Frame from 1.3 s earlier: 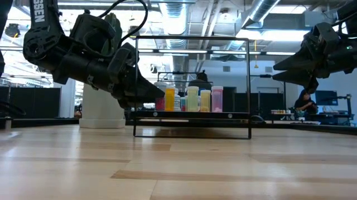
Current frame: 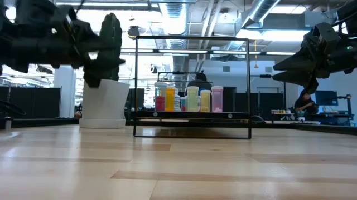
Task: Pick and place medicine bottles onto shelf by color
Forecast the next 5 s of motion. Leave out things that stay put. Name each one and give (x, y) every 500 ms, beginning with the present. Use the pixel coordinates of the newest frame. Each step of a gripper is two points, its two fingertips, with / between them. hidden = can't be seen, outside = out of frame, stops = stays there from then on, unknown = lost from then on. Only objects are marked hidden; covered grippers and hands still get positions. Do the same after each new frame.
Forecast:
robot's left gripper: (125, 63)/(121, 50) (117, 33)/(112, 20) (108, 29)/(102, 17) (89, 34)/(77, 18) (92, 51)/(86, 35) (94, 52)/(89, 35) stops

